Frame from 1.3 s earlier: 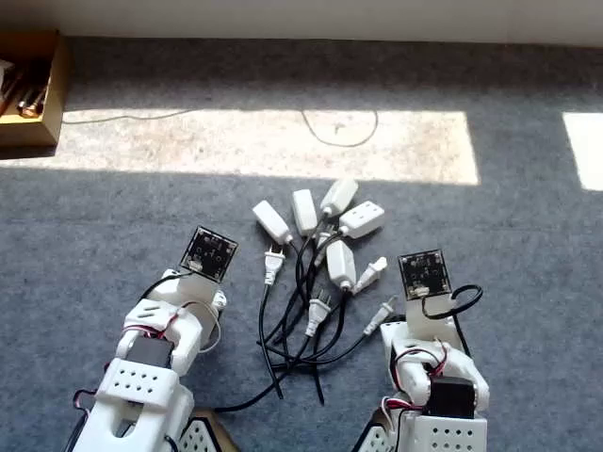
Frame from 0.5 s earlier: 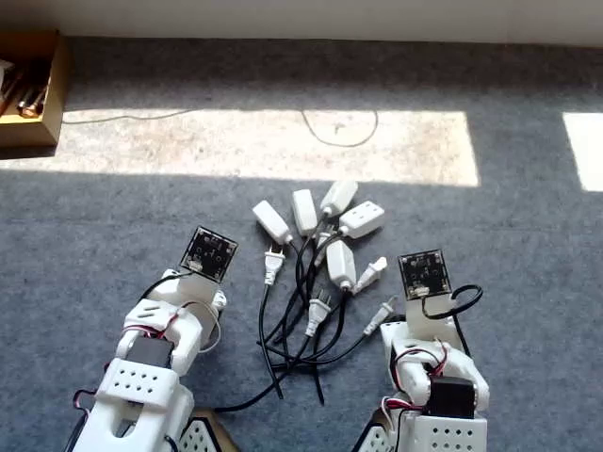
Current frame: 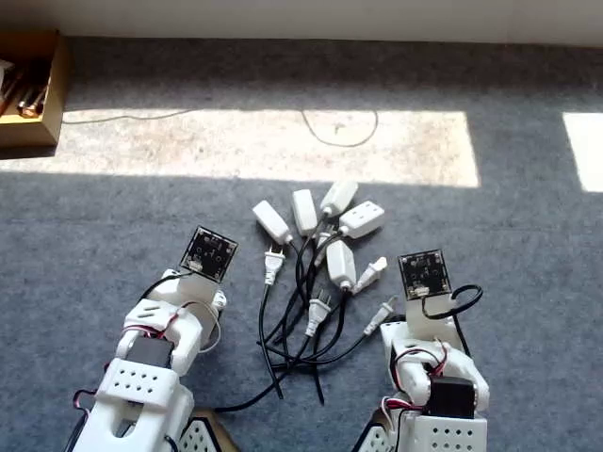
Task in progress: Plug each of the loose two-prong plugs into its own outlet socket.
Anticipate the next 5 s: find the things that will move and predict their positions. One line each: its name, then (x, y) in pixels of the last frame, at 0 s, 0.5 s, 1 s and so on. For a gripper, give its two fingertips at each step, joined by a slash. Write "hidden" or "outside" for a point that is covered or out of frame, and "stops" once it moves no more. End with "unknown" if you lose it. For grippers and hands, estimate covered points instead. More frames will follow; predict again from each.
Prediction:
white outlet socket with black cord: (273, 223) (273, 223) (273, 223) (273, 223) (273, 223) (273, 223) (273, 223) (273, 223) (278, 222) (295, 215) (289, 215)
left gripper: (196, 303)/(207, 307) (196, 303)/(207, 307) (196, 303)/(207, 307) (196, 303)/(207, 307) (177, 262)/(196, 262) (159, 221)/(184, 218) (152, 191)/(181, 186) (191, 205)/(214, 209) (233, 217)/(251, 227) (267, 209)/(283, 216) (240, 175)/(259, 181)
right gripper: (415, 318)/(426, 317) (415, 318)/(426, 317) (415, 318)/(426, 317) (415, 318)/(426, 317) (427, 291)/(439, 291) (439, 264)/(451, 264) (444, 248)/(458, 248) (424, 273)/(437, 273) (408, 294)/(420, 293) stops

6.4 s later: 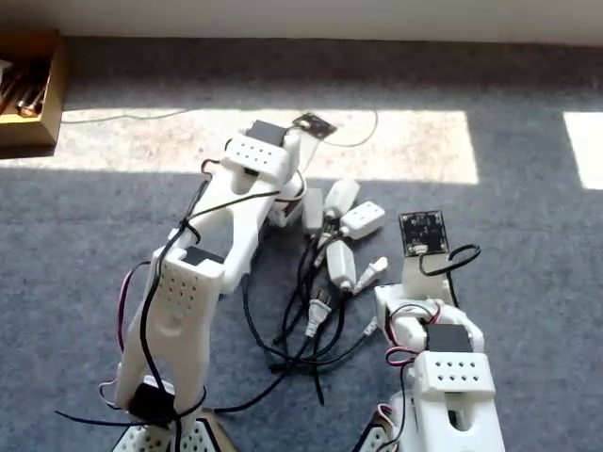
white outlet socket with black cord: (285, 213) hidden hidden hidden hidden (150, 290) (151, 282) (151, 282) (151, 282) (151, 279) (149, 271)
left gripper: (271, 218)/(293, 225) outside outside outside outside (141, 290)/(158, 307) (133, 278)/(150, 298) (120, 255)/(139, 275) (117, 251)/(139, 268) (130, 263)/(147, 284) (136, 265)/(150, 287)

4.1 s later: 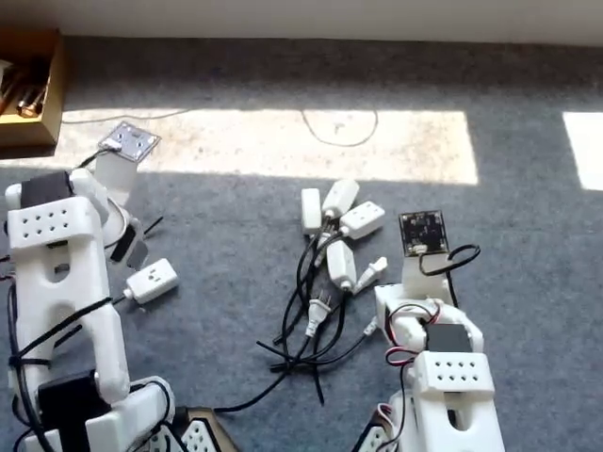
white outlet socket with black cord: (151, 282) (151, 279) (148, 268) (141, 240) (138, 221) (138, 221) (138, 221) (138, 221) (155, 234) (173, 251) (173, 251)
left gripper: (118, 252)/(139, 269) (133, 266)/(149, 287) (135, 262)/(149, 283) (129, 233)/(145, 252) (125, 216)/(143, 233) (155, 246)/(178, 271) (141, 205)/(161, 226) (117, 203)/(135, 223) (141, 224)/(159, 243) (164, 214)/(185, 234) (164, 227)/(183, 249)

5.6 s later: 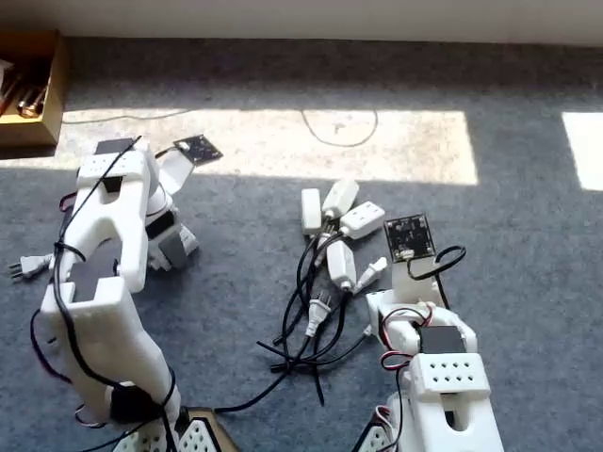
white outlet socket with black cord: (173, 250) (179, 261) (205, 304) (214, 293) (223, 281) stops
white two-prong plug with black cord: (380, 316) (380, 316) (380, 316) (379, 318) (379, 319) (377, 322) (375, 325) (374, 328) (370, 314) (427, 235) (385, 238)
left gripper: (165, 243)/(182, 268) (166, 255)/(174, 283) (191, 290)/(193, 326) (179, 251)/(189, 286) (166, 211)/(185, 246) (158, 200)/(187, 228) (151, 195)/(189, 216) (150, 194)/(189, 214) (139, 195)/(181, 214) (135, 196)/(178, 215) (132, 200)/(175, 221)
right gripper: (400, 298)/(413, 296) (400, 298)/(413, 296) (400, 298)/(413, 296) (399, 299)/(412, 297) (397, 301)/(412, 299) (386, 307)/(403, 309) (372, 315)/(392, 321) (367, 322)/(384, 328) (364, 310)/(380, 314) (422, 234)/(437, 229) (383, 245)/(396, 235)

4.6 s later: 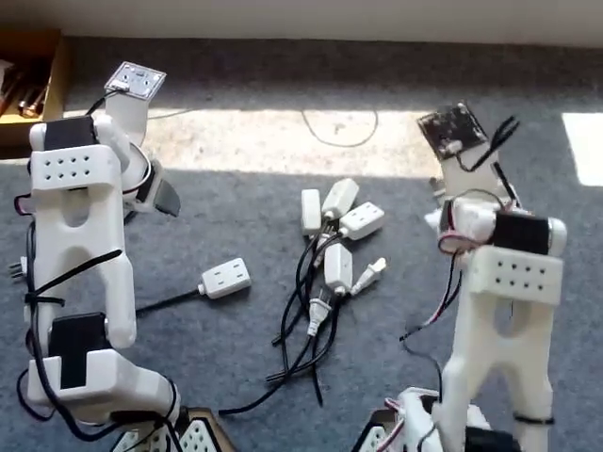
white outlet socket with black cord: (338, 268) (338, 270) (339, 272) (340, 273) (341, 274) (341, 275) (341, 275) (342, 275) (345, 281) stops
white two-prong plug with black cord: (369, 276) (371, 276) (374, 278) (375, 281) (376, 283) (381, 287) (381, 287) (375, 299) (388, 299) stops
white two-prong plug with black cord: (441, 217) (386, 245) (389, 266) (391, 267) (394, 268) (403, 268) (403, 271) hidden (318, 165) (304, 212) (286, 271)
left gripper: (135, 196)/(177, 215) (126, 202)/(169, 222) (106, 207)/(151, 225) (106, 208)/(151, 226) (106, 209)/(151, 227) (106, 209)/(151, 227) (106, 209)/(151, 227) (106, 209)/(151, 227) (66, 164)/(147, 177) (87, 187)/(178, 205) (123, 226)/(217, 253)
right gripper: (436, 216)/(451, 209) (383, 252)/(395, 241) (383, 272)/(396, 262) (386, 273)/(398, 263) (388, 274)/(400, 263) (397, 274)/(409, 264) (397, 277)/(409, 266) (394, 288)/(406, 278) (321, 178)/(333, 166) (293, 207)/(306, 196) (277, 272)/(290, 261)

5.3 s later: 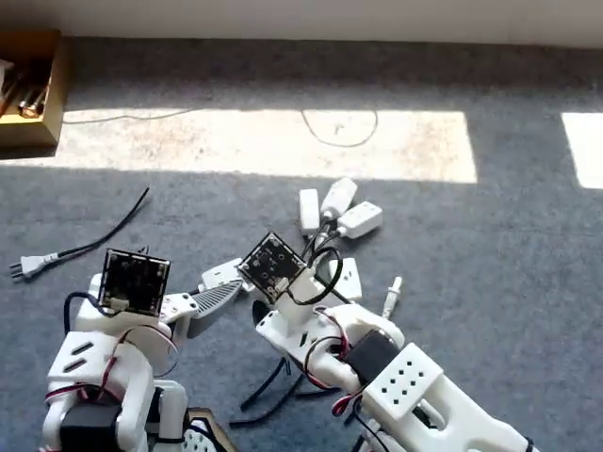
white two-prong plug with black cord: (275, 306) (261, 312) (256, 302) (258, 293) (255, 272) (226, 238) (234, 244) (242, 251) (247, 258) (250, 266) (253, 275)
left gripper: (144, 250)/(241, 282) (156, 254)/(242, 288) (154, 252)/(240, 283) (143, 246)/(236, 271) (86, 222)/(192, 226) (57, 197)/(157, 195) (39, 208)/(135, 206) (20, 220)/(114, 216) (11, 224)/(102, 220) (8, 225)/(95, 219) (4, 226)/(88, 219)
right gripper: (267, 311)/(280, 299) (256, 318)/(268, 306) (254, 308)/(267, 297) (255, 299)/(267, 288) (249, 276)/(263, 266) (219, 242)/(233, 234) (226, 248)/(241, 242) (233, 255)/(249, 250) (237, 262)/(253, 258) (240, 271)/(256, 267) (242, 279)/(258, 275)

